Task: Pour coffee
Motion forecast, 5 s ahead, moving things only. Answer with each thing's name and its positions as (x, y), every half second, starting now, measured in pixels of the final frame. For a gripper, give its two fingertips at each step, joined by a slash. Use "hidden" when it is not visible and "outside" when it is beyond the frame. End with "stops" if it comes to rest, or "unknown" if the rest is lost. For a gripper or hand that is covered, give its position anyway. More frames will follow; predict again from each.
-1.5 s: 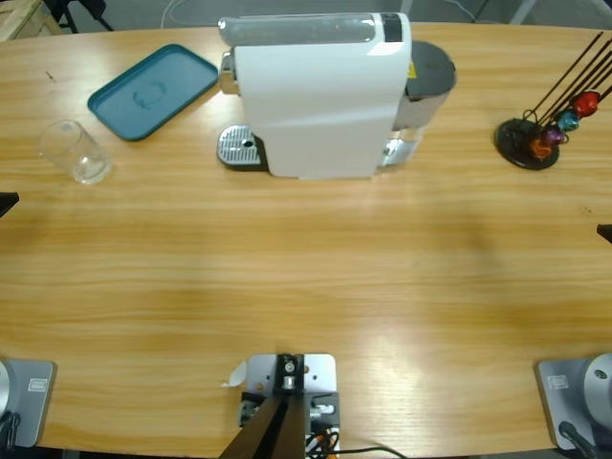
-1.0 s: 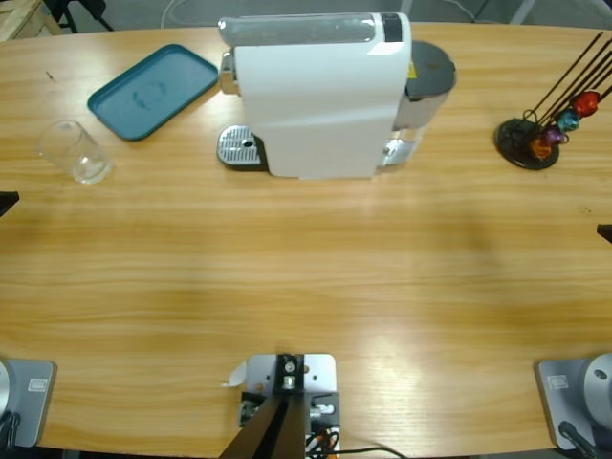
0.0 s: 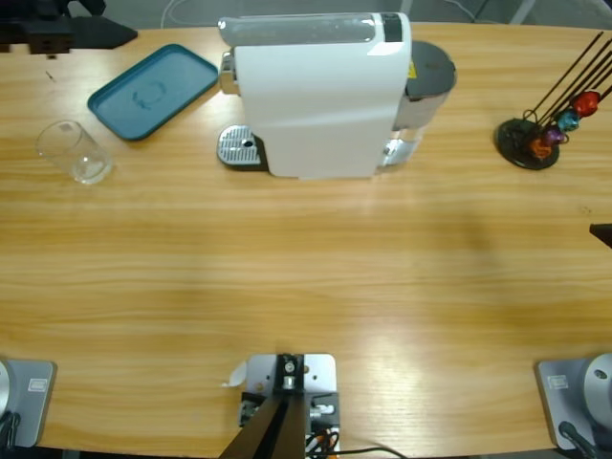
silver coffee machine lever: (296, 30) (296, 30) (296, 30) (296, 30) (348, 6) (357, 5) (364, 5) stops
robot's left gripper: (117, 19)/outside (176, 24)/outside (202, 16)/(202, 16) (202, 6)/(202, 6) outside outside (34, 69)/(87, 132) (32, 71)/(86, 127) (41, 77)/(94, 132) (48, 81)/(100, 135) (48, 82)/(100, 135)
robot's right gripper: outside outside outside outside outside outside (589, 104)/outside (595, 110)/outside (603, 110)/(609, 111) (577, 106)/outside (583, 109)/outside

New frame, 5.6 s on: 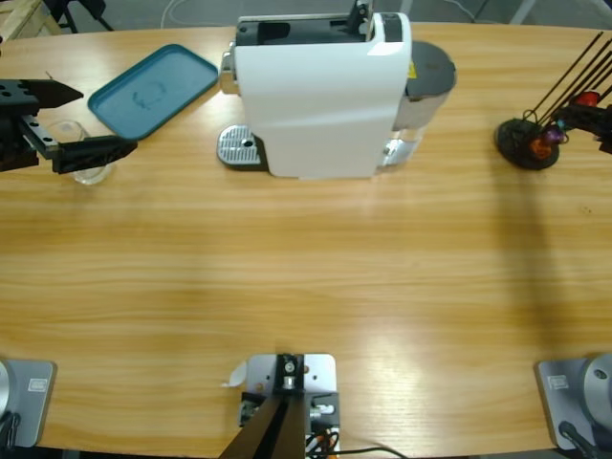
red coffee capsule: (585, 103) (584, 103) (582, 100) (582, 95) (580, 73) (577, 51) (421, 30) (226, 10) (212, 11) (242, 18) (262, 21)
robot's left gripper: (52, 84)/(104, 136) (54, 85)/(105, 137) (56, 86)/(107, 138) (61, 89)/(112, 142) (68, 93)/(118, 147) (70, 96)/(118, 150) (22, 113)/(72, 171) (23, 121)/(72, 178) (25, 123)/(75, 180) (30, 125)/(79, 181) (34, 134)/(83, 189)
robot's right gripper: (585, 116)/outside (594, 114)/(606, 116) (600, 115)/(600, 115) (607, 104)/(607, 104) outside (610, 62)/(610, 62) (478, 24)/(478, 24) outside outside (286, 5)/(286, 5) (290, 8)/(290, 8)

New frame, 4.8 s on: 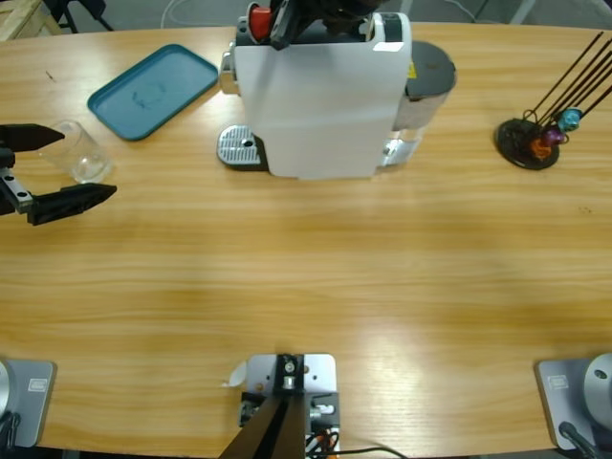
silver coffee machine lever: (364, 5) (364, 5) (364, 5) (364, 5) (364, 5) (361, 5) (353, 6) (326, 10) (298, 14) (295, 20) (295, 24)
robot's right gripper: (284, 8)/(284, 8) (278, 44)/outside (274, 36)/outside (299, 43)/(299, 43) outside outside outside outside outside (242, 6)/(242, 6) (254, 19)/(254, 19)

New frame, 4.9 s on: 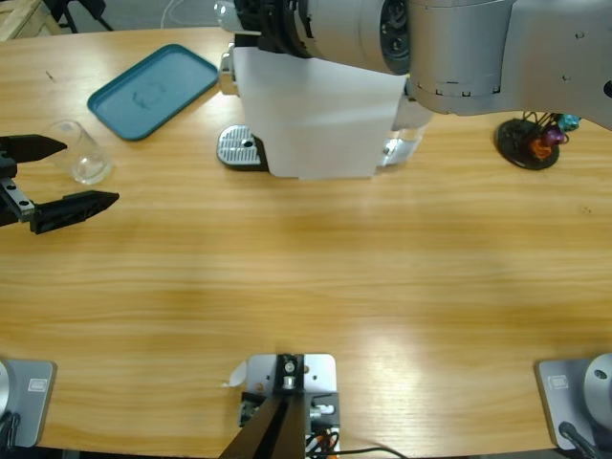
clear glass cup: (75, 152) (75, 152) (75, 152) (75, 152) (75, 152) (77, 146) (74, 118) (74, 113) stops
robot's left gripper: (35, 140)/(84, 193) (32, 139)/(83, 191) outside/(14, 140) outside/(40, 143) (21, 141)/(72, 142) (57, 141)/(57, 141) (7, 130)/(72, 129) outside/(1, 87) outside/(25, 70) (5, 72)/(61, 80) (16, 78)/(70, 86)
robot's right gripper: (253, 18)/(253, 18) (216, 36)/(292, 29) (276, 10)/outside (396, 124)/(462, 67) (414, 146)/(477, 89) (412, 154)/(475, 101) (407, 158)/(469, 106) (394, 153)/(457, 103) (357, 151)/(418, 105) (338, 155)/(396, 115) (332, 162)/(387, 122)

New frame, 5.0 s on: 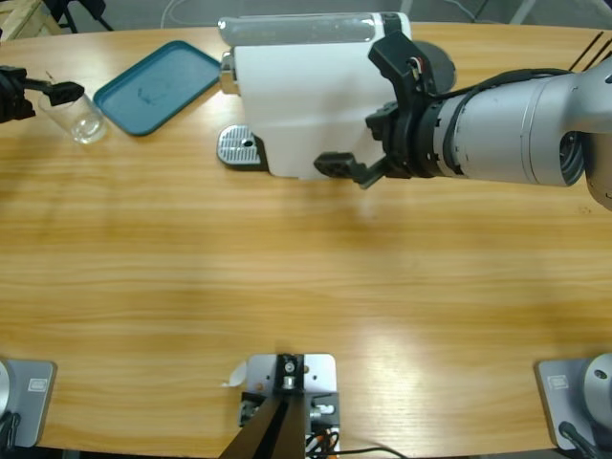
clear glass cup: (74, 113) (74, 113) (72, 114) (75, 110) (116, 112) (168, 115) (210, 118) (217, 122) (224, 125) (229, 128) (229, 128)
robot's left gripper: (16, 78)/(70, 86) (36, 84)/(68, 89) (53, 93)/(53, 93) (42, 77)/(42, 77) (103, 80)/(103, 80) (171, 94)/(171, 94) (208, 91)/(208, 91) (213, 73)/(234, 125) (207, 73)/(232, 121) (177, 73)/(207, 122) (69, 90)/(99, 149)
robot's right gripper: (332, 162)/(387, 122) (335, 161)/(390, 122) (336, 159)/(392, 122) (378, 129)/(440, 85) (486, 183)/(546, 131) (526, 205)/(585, 155) (556, 211)/outside (561, 203)/outside (561, 203)/outside (563, 201)/outside (570, 180)/outside

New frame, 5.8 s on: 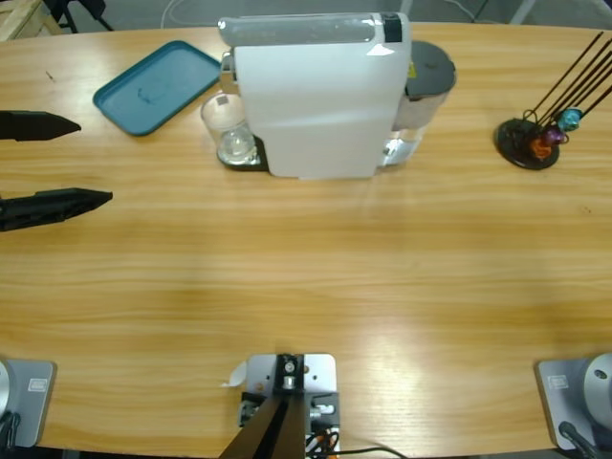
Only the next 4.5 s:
robot's left gripper: (41, 116)/(69, 188) (54, 114)/(83, 183) (72, 105)/(101, 170) (73, 106)/(103, 170) (75, 107)/(104, 171) (77, 108)/(106, 172) stops
robot's right gripper: outside outside outside outside outside outside (382, 13)/outside outside outside outside

